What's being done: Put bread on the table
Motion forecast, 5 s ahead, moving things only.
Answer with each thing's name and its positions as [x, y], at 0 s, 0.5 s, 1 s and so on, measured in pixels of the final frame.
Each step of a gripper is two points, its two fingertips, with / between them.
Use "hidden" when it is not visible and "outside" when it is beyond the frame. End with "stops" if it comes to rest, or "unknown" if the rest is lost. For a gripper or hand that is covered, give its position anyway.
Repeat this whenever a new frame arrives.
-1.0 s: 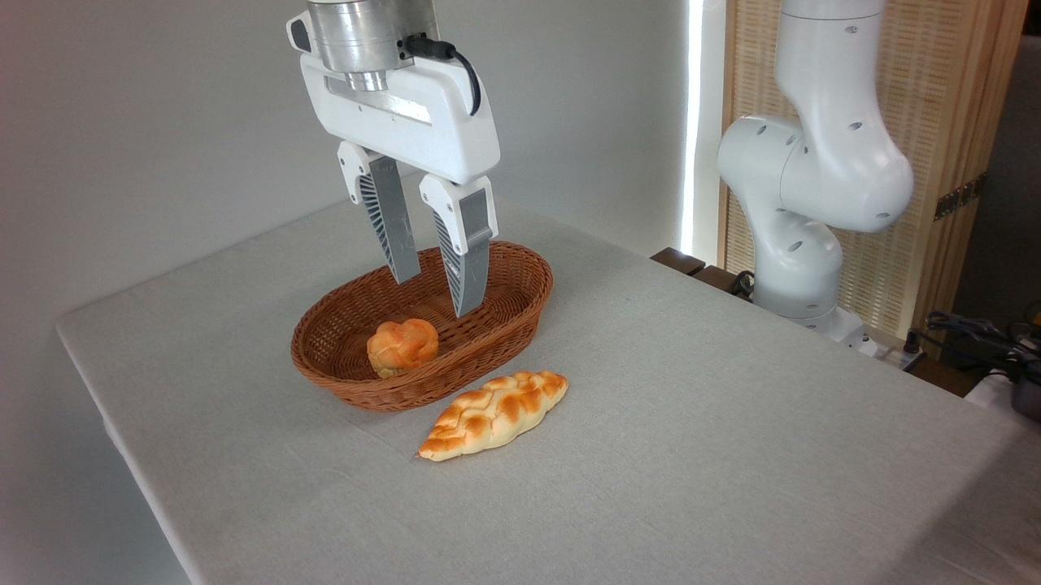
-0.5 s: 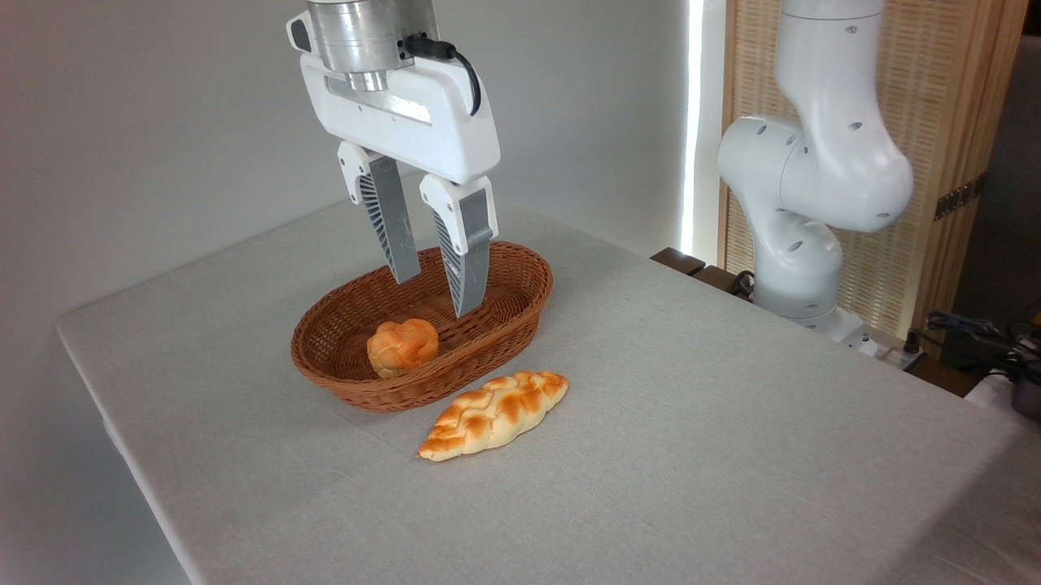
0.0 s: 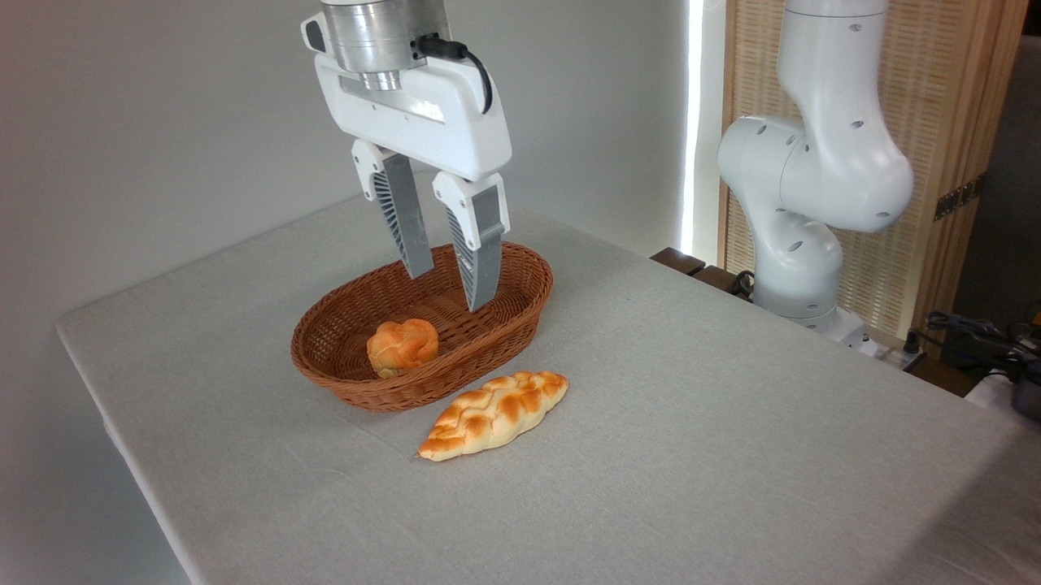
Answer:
round bread roll: [403, 349] [403, 349] [403, 349] [403, 349] [405, 346] [408, 345] [407, 348] [416, 345] [425, 343] [462, 415] [500, 488]
robot gripper: [421, 275]/[480, 307] [405, 287]/[453, 319] [389, 299]/[426, 330] [377, 314]/[407, 346] [389, 332]/[413, 359] [397, 333]/[420, 361] [402, 336]/[413, 353] [408, 330]/[424, 346] [415, 323]/[434, 340] [450, 390]/[477, 412] [485, 457]/[519, 485]

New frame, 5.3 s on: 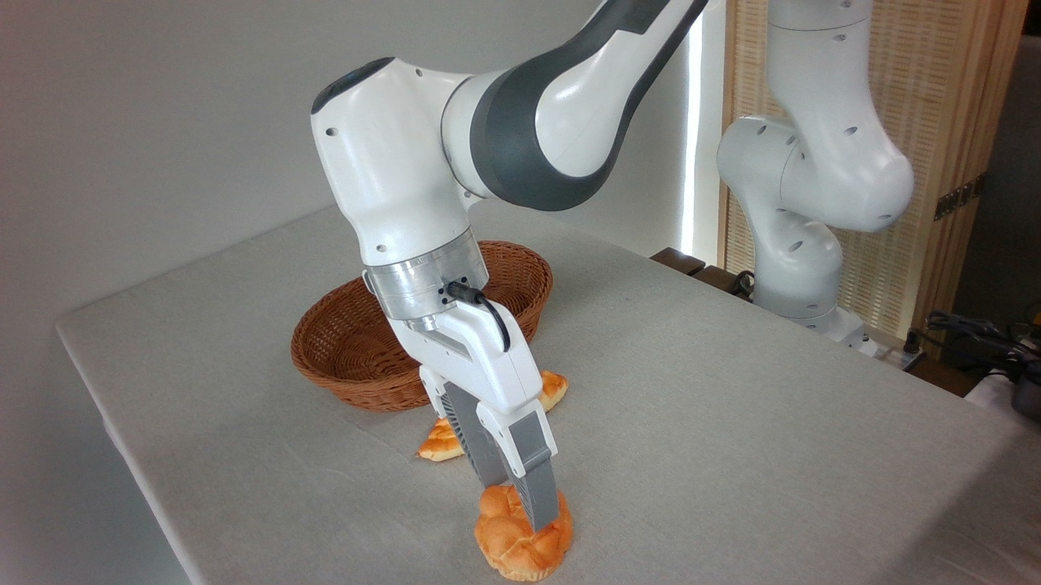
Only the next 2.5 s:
robot gripper: [506, 497]/[545, 528] [426, 317]/[484, 355] [405, 280]/[464, 317] [398, 278]/[455, 314] [402, 281]/[459, 316] [405, 283]/[462, 319]

